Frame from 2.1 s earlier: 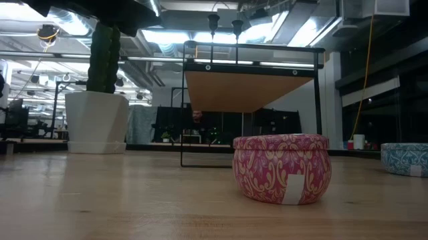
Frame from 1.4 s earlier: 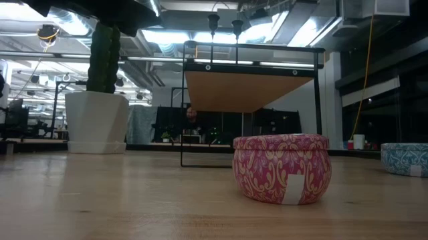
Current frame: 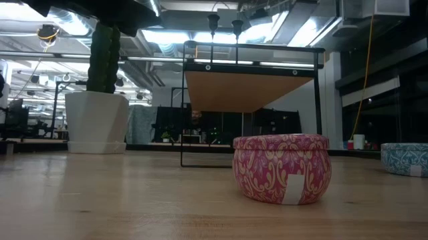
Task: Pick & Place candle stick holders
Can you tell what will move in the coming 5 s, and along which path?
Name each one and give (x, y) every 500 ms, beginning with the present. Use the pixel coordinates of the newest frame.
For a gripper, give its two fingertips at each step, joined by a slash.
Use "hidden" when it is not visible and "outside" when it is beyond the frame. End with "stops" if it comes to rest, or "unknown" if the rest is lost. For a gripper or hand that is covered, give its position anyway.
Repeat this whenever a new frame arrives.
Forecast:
tall black candlestick holder: hidden hidden hidden hidden hidden hidden (419, 48) (376, 41) (324, 33) (293, 35) (264, 37)

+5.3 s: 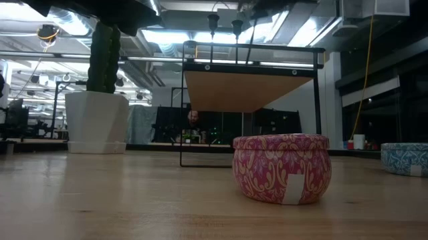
tall black candlestick holder: (251, 40) (241, 41) (243, 41) (243, 41) (241, 41) (239, 41) (235, 41) stops
robot's right gripper: (256, 5)/(255, 5) (244, 15)/(243, 16) (249, 6)/(248, 6) (244, 12)/(244, 13) (243, 11)/(243, 12) (245, 10)/(242, 13) (248, 22)/(246, 25) (271, 39)/(267, 43) (260, 63)/(260, 63) (243, 71)/(243, 71) (247, 71)/(247, 71)

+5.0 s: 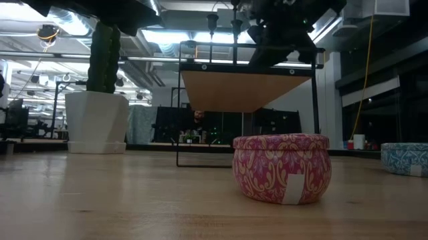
robot's right gripper: (247, 71)/(247, 71) (243, 70)/(243, 70) (253, 51)/(253, 51) (249, 64)/(249, 64) (241, 79)/(241, 79) (243, 86)/(243, 86) (247, 69)/(247, 69) (291, 16)/(291, 16) outside outside outside

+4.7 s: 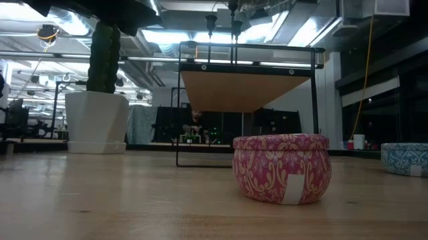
robot's right gripper: outside outside outside outside outside (418, 82)/(427, 97) (401, 102)/(418, 112) (400, 126)/(418, 128) (400, 143)/(418, 139) (402, 154)/(419, 147) (408, 163)/(421, 156)

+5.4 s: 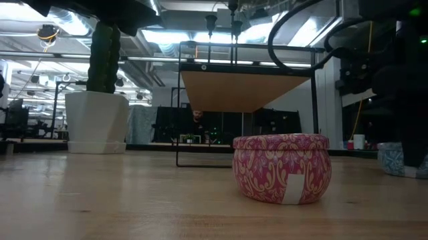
blue patterned candle tin: (407, 160) (417, 146) (418, 107) (397, 61) (375, 31) (345, 25) (288, 27) (263, 36) (259, 50) (255, 61) (255, 62)
robot's right gripper: (419, 163)/(427, 157) outside outside (412, 53)/(408, 63) (385, 18)/(383, 34) (355, 16)/(355, 30) (298, 23)/(302, 37) (251, 38)/(259, 48) (253, 58)/(260, 65) stops

